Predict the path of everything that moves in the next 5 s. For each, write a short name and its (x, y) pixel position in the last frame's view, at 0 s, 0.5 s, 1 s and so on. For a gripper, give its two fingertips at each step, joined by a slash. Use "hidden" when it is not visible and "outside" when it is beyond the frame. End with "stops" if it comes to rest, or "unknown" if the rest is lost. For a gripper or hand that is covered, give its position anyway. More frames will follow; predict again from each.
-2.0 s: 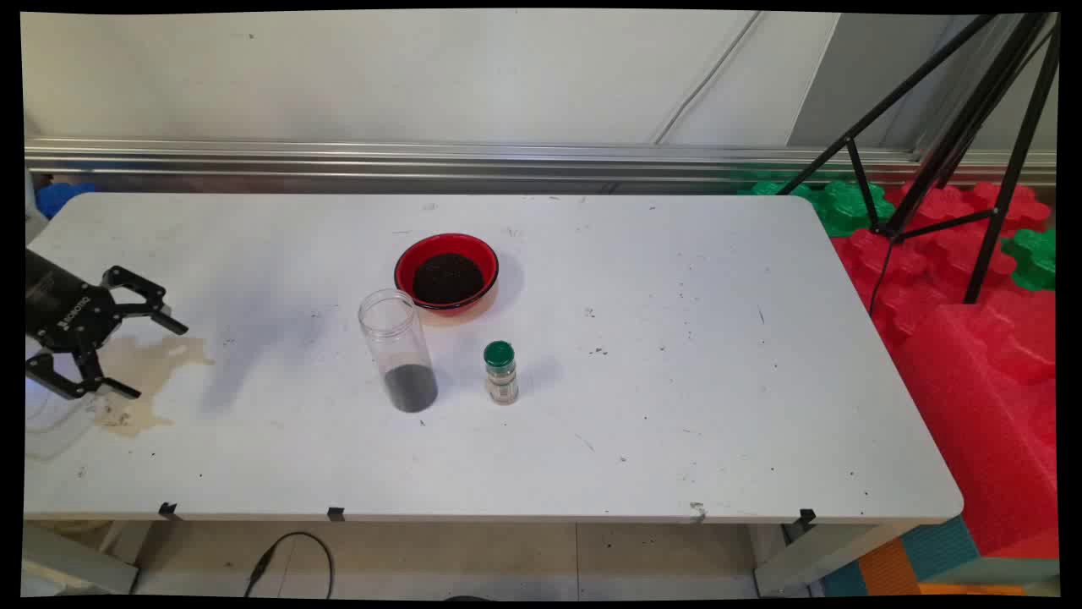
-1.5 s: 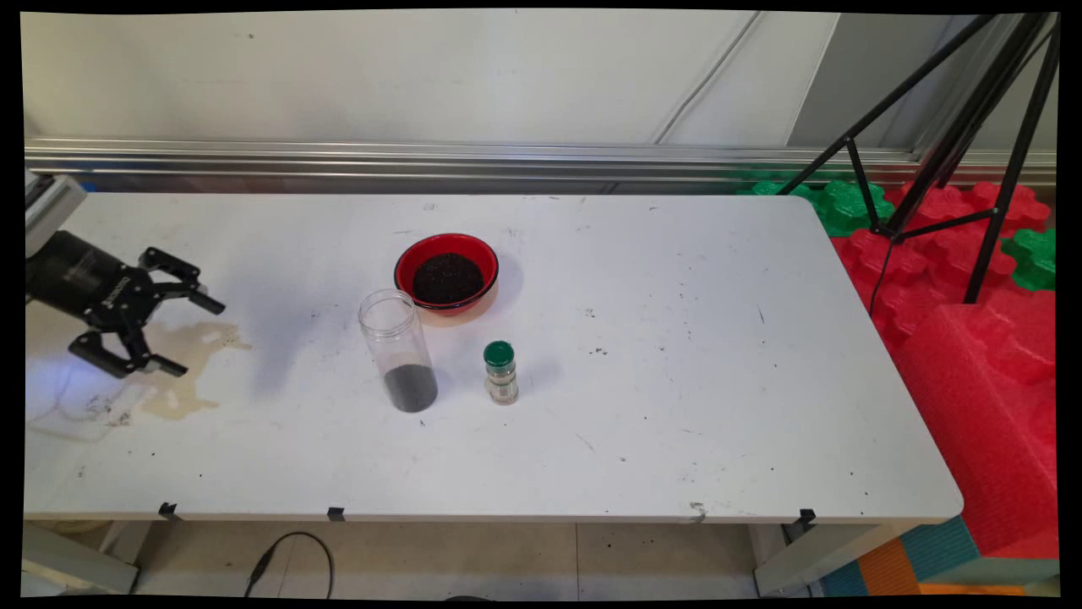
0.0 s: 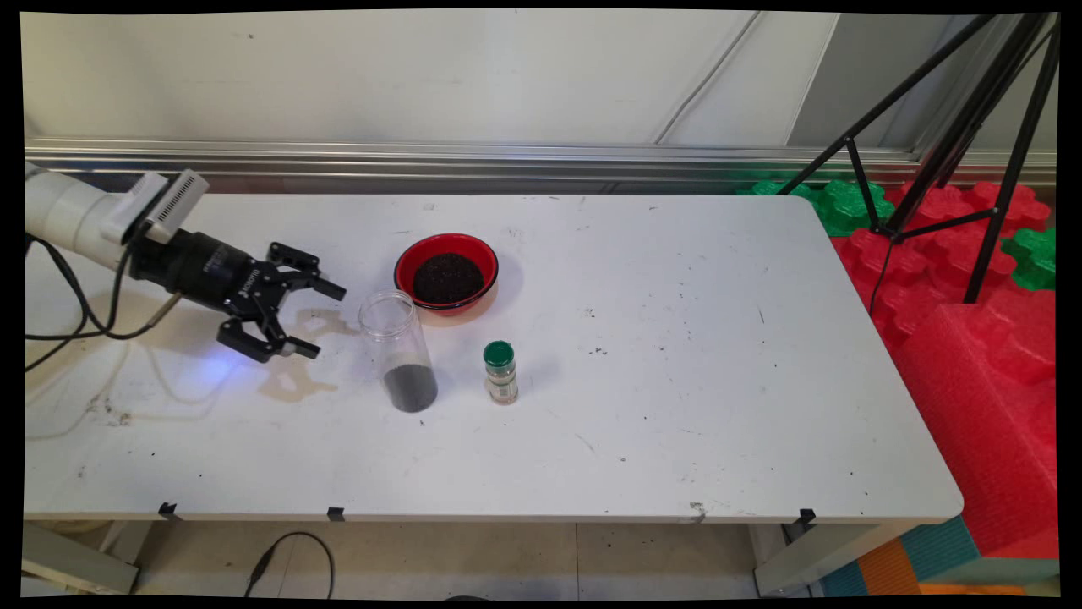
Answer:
clear plastic jar: (399, 350) (399, 350) (399, 350) (399, 350) (399, 350) (399, 350) (399, 348) (401, 336) (404, 320) (411, 281) (421, 240)
black two-finger gripper: (343, 294)/(316, 354) (373, 307)/(346, 366) (393, 315)/(368, 376) (412, 322)/(388, 384) (423, 327)/(398, 386) (428, 330)/(406, 385) (431, 337)/(416, 372) (432, 325)/(419, 360) (433, 310)/(423, 345) (438, 273)/(430, 305) (446, 235)/(443, 266)

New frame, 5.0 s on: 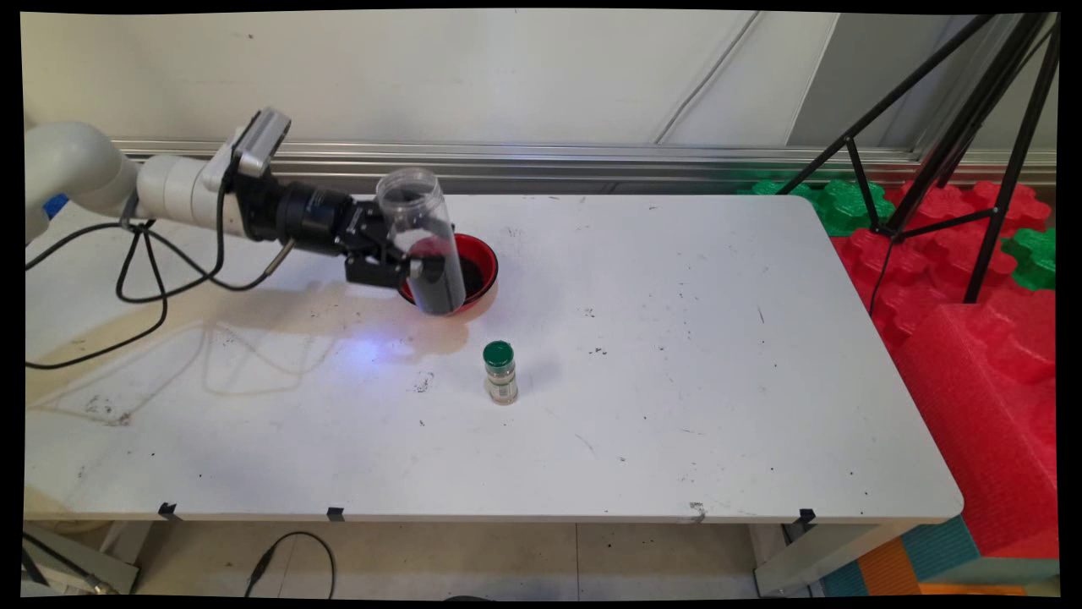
clear plastic jar: (421, 240) (432, 195) (438, 150) (439, 129) (436, 135) (434, 140) (432, 148) (430, 158) (429, 168) (428, 177) (428, 183)
black two-finger gripper: (446, 235)/(443, 266) (457, 191)/(457, 216) (462, 148)/(465, 170) (460, 124)/(465, 149) (457, 126)/(461, 155) (453, 128)/(457, 161) (451, 132)/(453, 168) (449, 139)/(450, 177) (448, 148)/(447, 186) (448, 159)/(446, 195) (449, 167)/(445, 199)

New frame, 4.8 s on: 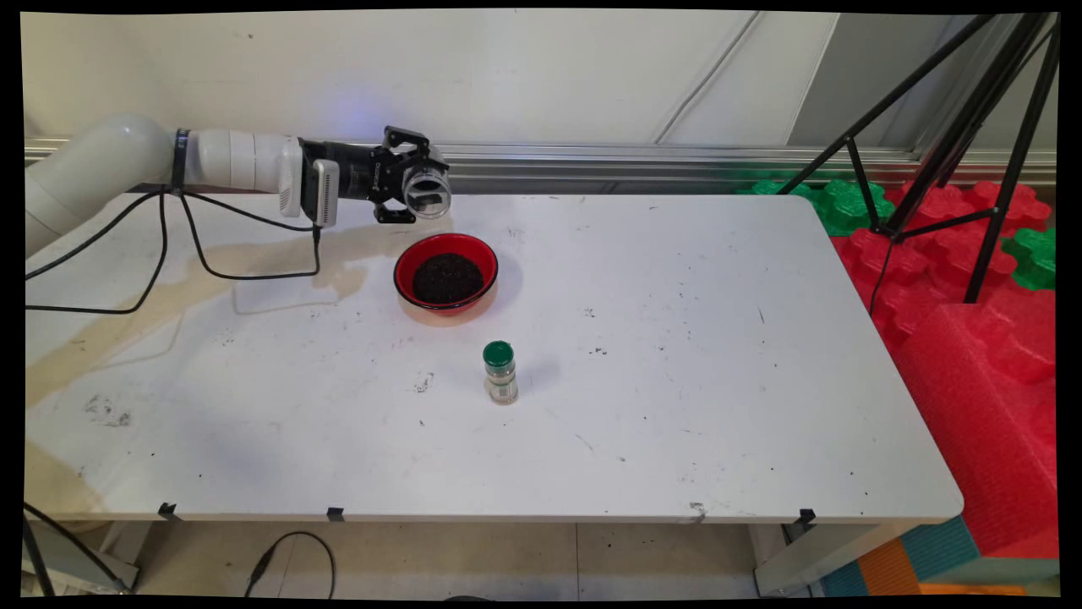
clear plastic jar: (428, 183) (428, 182) (429, 179) (432, 175) (435, 171) (437, 167) (439, 164) stops
black two-finger gripper: (448, 166)/(445, 200) (450, 168)/(445, 198) (451, 169)/(446, 193) (455, 168)/(450, 189) (458, 166)/(453, 185) (462, 165)/(456, 181) (464, 163)/(457, 178) stops

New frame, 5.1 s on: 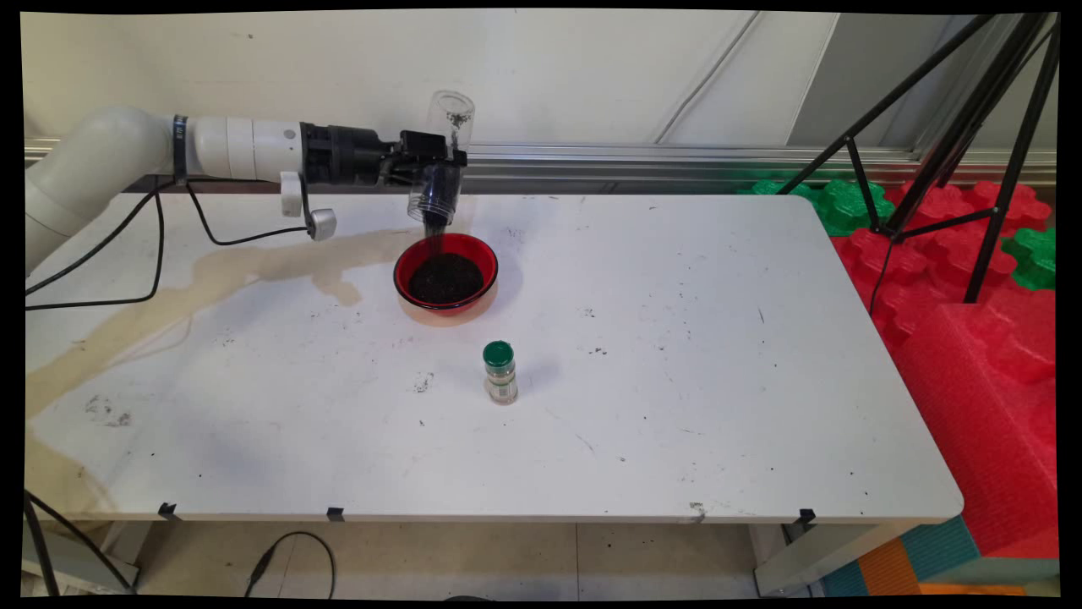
black two-finger gripper: (467, 161)/(460, 171) (467, 159)/(460, 169) (467, 159)/(460, 169) (465, 159)/(458, 168) (465, 158)/(458, 165) (464, 157)/(457, 161) (462, 157)/(455, 159) (460, 156)/(453, 156) stops

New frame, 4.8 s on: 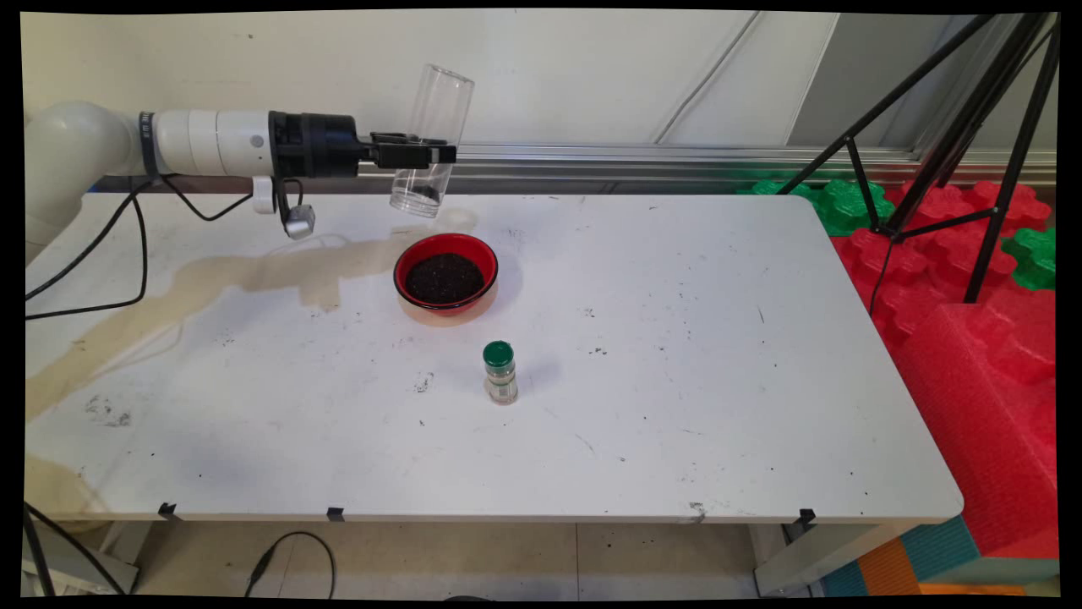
clear plastic jar: (433, 140) (431, 143) (430, 146) (428, 148) (427, 149) (425, 150) (424, 152) (423, 155) (420, 160) stops
black two-finger gripper: (456, 154)/(450, 151) (455, 158)/(448, 153) (454, 161)/(447, 156) (452, 161)/(445, 159) (450, 156)/(445, 164) (450, 150)/(444, 168) (449, 145)/(442, 171) (448, 142)/(441, 173) (445, 142)/(438, 177) stops

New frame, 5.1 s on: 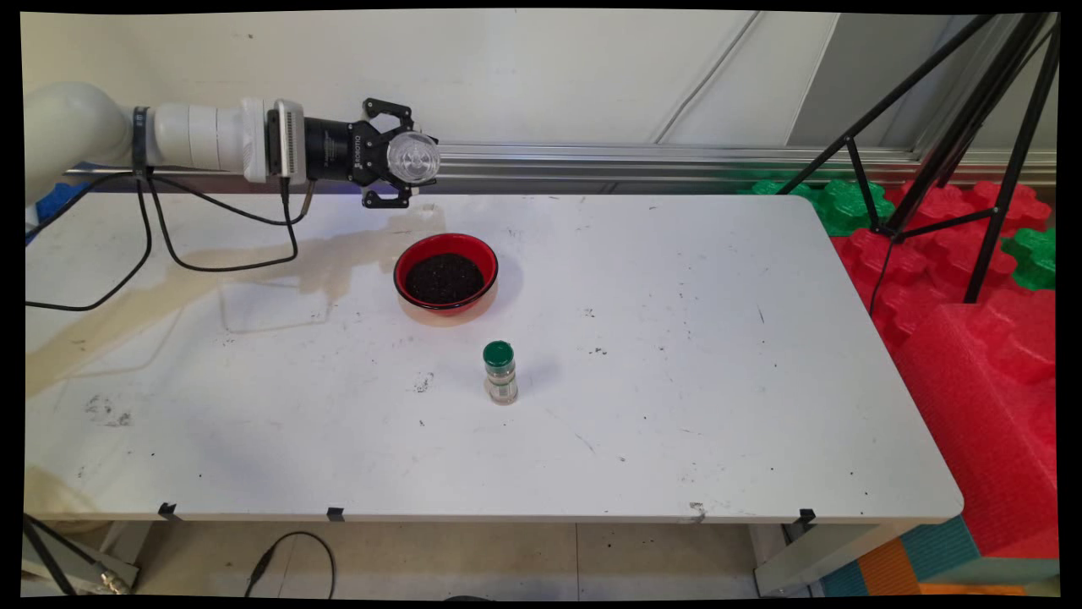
clear plastic jar: (414, 157) (414, 151) (414, 144) (414, 138) (414, 135) (415, 144) (415, 159) (411, 189) (408, 230) (407, 275) (408, 312)
black two-finger gripper: (436, 140)/(435, 179) (436, 136)/(436, 173) (435, 132)/(438, 166) (435, 128)/(440, 159) (436, 125)/(443, 152) (437, 135)/(443, 161) (437, 151)/(441, 177) (435, 179)/(436, 207) (435, 219)/(433, 250) (435, 264)/(429, 297) (436, 300)/(428, 334)

